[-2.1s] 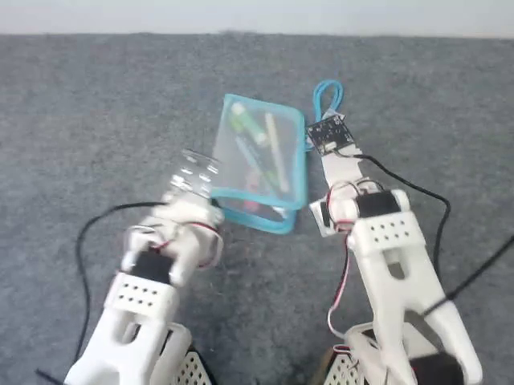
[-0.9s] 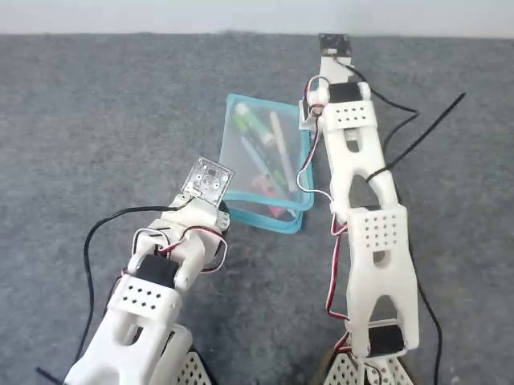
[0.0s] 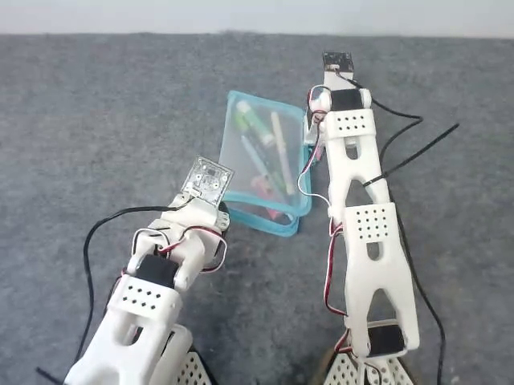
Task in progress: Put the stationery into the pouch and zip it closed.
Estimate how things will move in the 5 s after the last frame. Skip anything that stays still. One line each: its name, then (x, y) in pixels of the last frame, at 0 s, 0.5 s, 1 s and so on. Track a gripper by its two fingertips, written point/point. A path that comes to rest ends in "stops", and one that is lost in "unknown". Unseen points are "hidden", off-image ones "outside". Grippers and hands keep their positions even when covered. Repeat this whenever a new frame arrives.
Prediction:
blue mesh zipper pouch: (265, 162) (270, 164) (273, 167) (277, 171) (279, 174) (279, 174) (279, 173) (278, 173) (276, 172) (282, 180) (302, 195)
left gripper: (219, 203)/(225, 207) (219, 199)/(225, 203) (220, 199)/(225, 203) (220, 198)/(225, 202) (220, 198)/(226, 202) (220, 198)/(226, 202) (220, 198)/(226, 202) (220, 198)/(226, 202) (220, 198)/(226, 202) (223, 199)/(228, 203) (230, 201)/(236, 205)
right gripper: (319, 142)/(325, 141) (323, 140)/(328, 139) (327, 157)/(334, 155) (331, 175)/(340, 172) (333, 188)/(344, 184) (331, 183)/(344, 179) (334, 181)/(343, 178) (332, 181)/(338, 179) (329, 180)/(335, 178) (316, 203)/(321, 200) (310, 243)/(316, 239)

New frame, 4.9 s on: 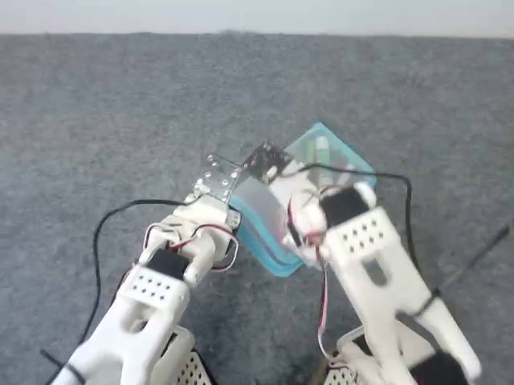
blue mesh zipper pouch: (300, 197) (308, 191) (276, 174) (269, 169) (261, 162) (254, 155) (248, 150) (251, 149) (253, 148) stops
left gripper: (230, 202)/(236, 206) (230, 197)/(235, 201) (198, 187)/(204, 189) (196, 186)/(202, 188) (195, 186)/(201, 188) (194, 186)/(200, 188) (195, 185)/(200, 188) (201, 184)/(206, 187) (204, 184)/(210, 187) stops
right gripper: (312, 240)/(318, 236) (303, 257)/(308, 253) (288, 240)/(294, 236) (273, 245)/(286, 237) (273, 238)/(286, 231) (274, 232)/(285, 225) (275, 226)/(285, 220) (280, 221)/(287, 217) (288, 215)/(295, 211) (282, 215)/(293, 209) (298, 207)/(306, 202)

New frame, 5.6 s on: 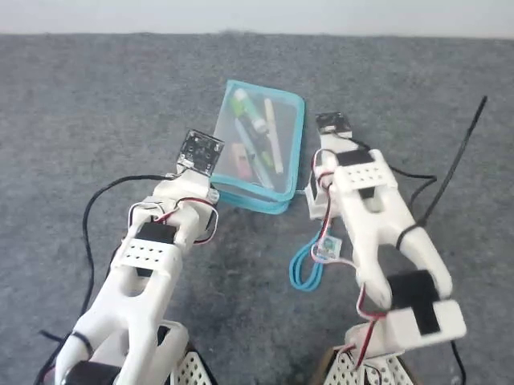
blue mesh zipper pouch: (258, 146) (272, 152) (297, 165) (291, 165) (279, 160) (265, 152) (253, 147) (251, 152) (252, 149) (256, 143) (256, 142)
left gripper: (210, 184)/(215, 188) (217, 184)/(222, 188) (228, 185)/(234, 189) (216, 182)/(222, 185) (209, 181)/(215, 183) (206, 181)/(211, 183) (203, 181)/(209, 184) (202, 185)/(208, 187) (204, 185)/(210, 187) (209, 183)/(214, 185) (209, 182)/(214, 184)
right gripper: (316, 197)/(322, 194) (300, 215)/(305, 212) (287, 229)/(292, 225) (275, 235)/(284, 228) (276, 230)/(293, 215) (286, 218)/(312, 190) (290, 208)/(324, 166) (279, 208)/(308, 165) (282, 215)/(297, 198) (281, 219)/(290, 214) (272, 224)/(284, 217)

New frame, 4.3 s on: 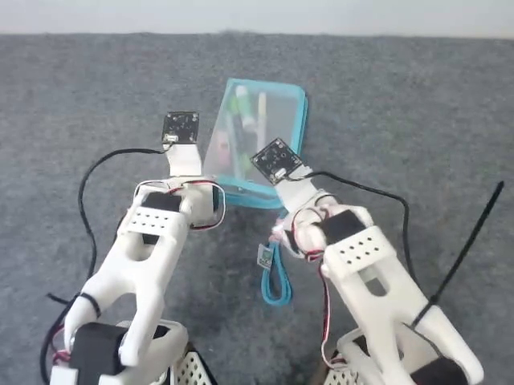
blue mesh zipper pouch: (256, 144) (256, 142) (256, 142) (256, 142) (256, 142) (283, 159) (284, 158) (278, 153) stops
right gripper: (286, 217)/(293, 213) (274, 222)/(285, 215) (269, 227)/(281, 219) (272, 224)/(279, 219) (284, 210)/(289, 206) (262, 220)/(267, 216) (260, 228)/(270, 221) (274, 225)/(296, 200) (273, 222)/(296, 179) (264, 222)/(279, 184) (266, 221)/(278, 197)

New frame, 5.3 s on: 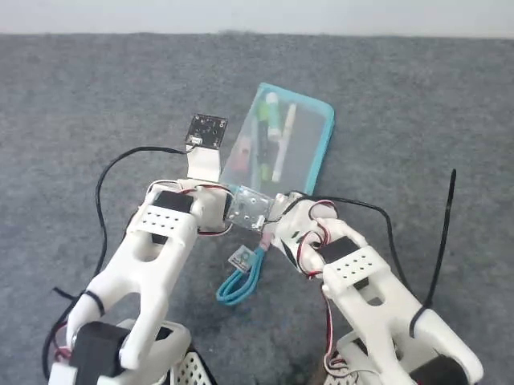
left gripper: (222, 188)/(228, 190) (222, 188)/(227, 191) (222, 188)/(227, 191) (221, 188)/(226, 191) (220, 188)/(225, 190) (222, 189)/(227, 191) (226, 190)/(231, 193) (227, 191)/(233, 193) (227, 191)/(233, 193) (227, 194)/(233, 196) (227, 200)/(233, 203)
right gripper: (271, 220)/(285, 198) (274, 229)/(288, 214) (281, 233)/(296, 217) (283, 231)/(297, 219) (283, 229)/(295, 221) (281, 228)/(294, 219) (276, 228)/(293, 216) (279, 229)/(303, 206) (282, 232)/(301, 206) (286, 235)/(300, 212) (289, 235)/(306, 206)

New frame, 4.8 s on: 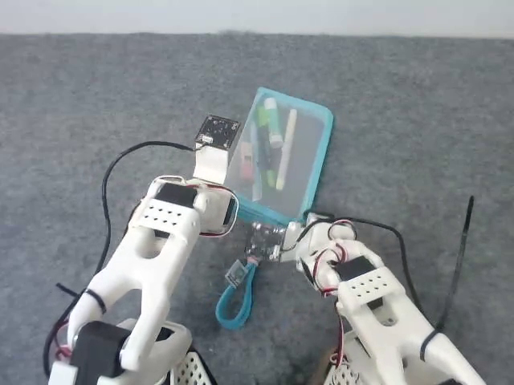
blue mesh zipper pouch: (277, 157) (267, 161) (264, 167) (264, 167) (264, 167) (263, 164) (260, 152) (266, 138) (276, 125) (277, 118) (267, 132)
left gripper: (227, 197)/(233, 199) (227, 206)/(233, 209) (226, 217)/(232, 220) (228, 218)/(234, 221) (230, 219)/(237, 223) (227, 218)/(234, 222) (212, 197)/(217, 201) (219, 177)/(225, 181) (234, 161)/(240, 165) (232, 153)/(237, 157) (223, 164)/(229, 168)
right gripper: (289, 237)/(305, 214) (288, 230)/(307, 194) (291, 241)/(306, 217) (302, 248)/(324, 223) (314, 255)/(342, 230) (319, 258)/(350, 233) stops

